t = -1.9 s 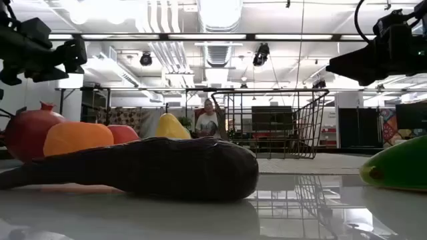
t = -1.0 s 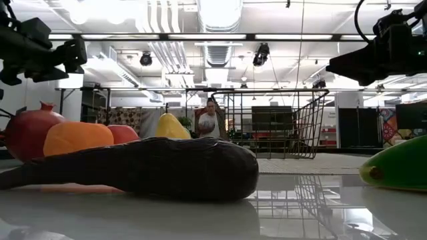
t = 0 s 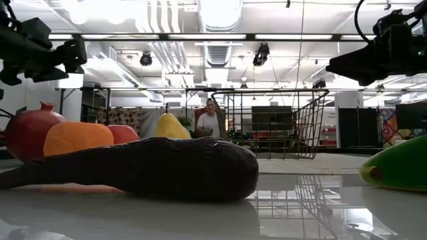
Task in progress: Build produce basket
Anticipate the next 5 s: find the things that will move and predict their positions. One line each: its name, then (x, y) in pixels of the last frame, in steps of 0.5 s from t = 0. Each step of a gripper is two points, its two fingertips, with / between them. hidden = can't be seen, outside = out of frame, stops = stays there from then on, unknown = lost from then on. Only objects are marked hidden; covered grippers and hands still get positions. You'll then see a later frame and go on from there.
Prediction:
robot's left gripper: (67, 76)/(80, 73) (67, 76)/(80, 73) (67, 76)/(80, 73) (67, 76)/(80, 73) (73, 75)/(84, 69) outside outside outside stops
robot's right gripper: (331, 76)/(328, 80) (331, 76)/(328, 80) (331, 77)/(328, 76) (331, 77)/(327, 71) (330, 68)/(328, 77) (330, 68)/(328, 77) (330, 47)/(327, 59) (327, 25)/(323, 38) (317, 20)/(314, 32) (289, 12)/(288, 23) (251, 5)/(252, 15)

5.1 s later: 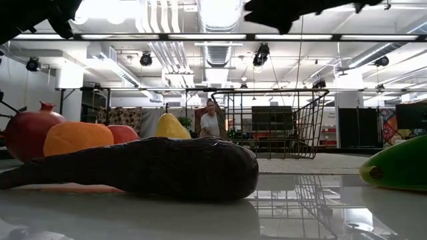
yellow pear: (172, 135) (172, 135) (172, 135) (172, 135) (172, 135) (172, 135) (172, 135) (173, 129) (178, 97) (183, 66) (227, 78)
robot's right gripper: (242, 9)/(243, 18) (202, 34)/(205, 40) (177, 61)/(181, 65) (164, 77)/(171, 78) (155, 93)/(166, 92) (162, 101)/(172, 102) (161, 119)/(171, 118) (165, 122)/(168, 121) (159, 104)/(162, 105) (177, 43)/(180, 46) (229, 60)/(233, 62)

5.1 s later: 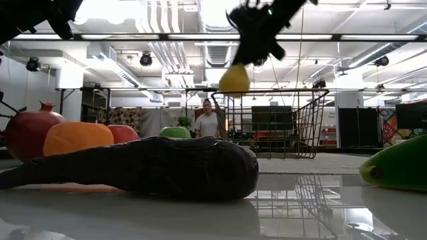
yellow pear: (234, 81) (249, 120) (243, 135) (244, 139) stops
robot's left gripper: outside outside outside outside outside outside (103, 0)/outside (138, 16)/outside (123, 91)/(124, 87) (121, 112)/(117, 115) (128, 119)/(122, 123)
robot's right gripper: (235, 67)/(239, 69) (248, 105)/(252, 106) (239, 121)/(243, 121) (239, 124)/(245, 124) (239, 113)/(249, 114) (250, 67)/(255, 69) (283, 19)/(278, 27) (297, 22)/(291, 29) (299, 32)/(293, 37) (300, 33)/(294, 38) (301, 39)/(296, 43)

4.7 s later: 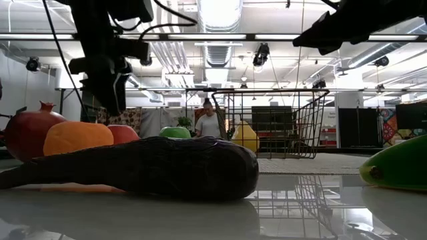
red apple: (119, 143) (119, 143) (122, 143) (122, 143) (122, 143) (123, 141) (139, 110) (183, 47) (237, 6) (273, 25) (272, 83)
robot's left gripper: (125, 114)/(118, 119) (125, 129)/(120, 133) (126, 135)/(122, 139) (128, 131)/(124, 134) (128, 131)/(124, 134) (126, 139)/(121, 144) (135, 115)/(133, 115) (187, 35)/(192, 21) (236, 1)/outside (265, 28)/(277, 16) (270, 86)/(281, 81)
robot's right gripper: (301, 37)/(295, 42) (302, 39)/(296, 43) (302, 39)/(296, 43) (302, 39)/(296, 44) (302, 39)/(296, 44) (302, 40)/(297, 44) (307, 35)/(301, 39) (314, 18)/(309, 20) (326, 15)/(322, 18) (344, 4)/(338, 9) (347, 2)/(341, 7)

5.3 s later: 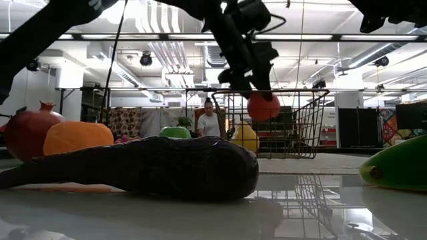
red apple: (264, 106) (256, 119) (255, 125) (259, 141) stops
robot's left gripper: (258, 105)/(270, 102) (250, 116)/(262, 116) (247, 121)/(262, 121) (248, 119)/(261, 120) (274, 94)/(280, 92) (268, 115)/(269, 115) (263, 52)/(263, 52) (240, 20)/(240, 19) (209, 21)/(209, 20) (209, 27)/(209, 27) (209, 27)/(209, 27)
robot's right gripper: (347, 2)/(341, 7) (347, 2)/(341, 7) (347, 3)/(341, 7) (347, 3)/(341, 8) (347, 4)/(341, 8) (347, 3)/(341, 7) (345, 8)/(339, 12) (309, 20)/(309, 20) (276, 28)/(276, 28) (267, 53)/(267, 53) (267, 64)/(267, 64)

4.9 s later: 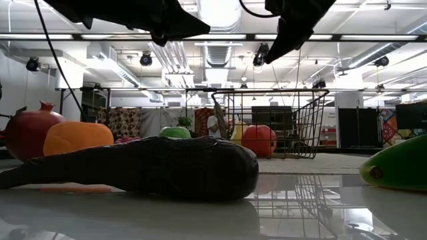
robot's left gripper: (209, 27)/(209, 27) (209, 25)/(209, 25) (209, 25)/(209, 25) (209, 24)/(209, 24) (209, 23)/(210, 23) (209, 24)/(209, 23) (208, 24)/(208, 24) (205, 31)/(205, 30) (102, 110)/(102, 110) (84, 126)/(84, 126) (75, 136)/(91, 140)
robot's right gripper: (266, 62)/(266, 62) (268, 66)/(268, 66) (268, 67)/(268, 67) (267, 67)/(268, 68) (262, 61)/(265, 64) (262, 61)/(264, 64) (272, 47)/(272, 48) (286, 40)/(286, 40) (283, 35)/(283, 35) (287, 47)/(287, 47) (288, 53)/(288, 53)

